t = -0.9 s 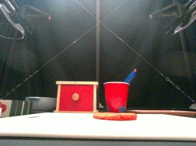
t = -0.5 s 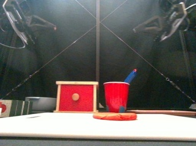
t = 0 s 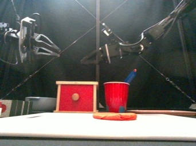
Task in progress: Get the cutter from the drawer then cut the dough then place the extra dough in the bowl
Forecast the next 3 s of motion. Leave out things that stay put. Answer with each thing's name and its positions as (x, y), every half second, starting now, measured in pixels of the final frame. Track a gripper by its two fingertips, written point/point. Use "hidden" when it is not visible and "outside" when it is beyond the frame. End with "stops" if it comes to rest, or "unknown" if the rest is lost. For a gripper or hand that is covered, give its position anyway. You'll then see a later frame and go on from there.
robot's left gripper: (55, 53)/(56, 43) (55, 74)/(64, 58) (68, 93)/(79, 77) (71, 99)/(82, 85) (69, 101)/(80, 88) (71, 99)/(80, 89) (68, 100)/(78, 88)
robot's right gripper: (84, 59)/(84, 59) (73, 78)/(73, 78) (73, 81)/(73, 81) stops

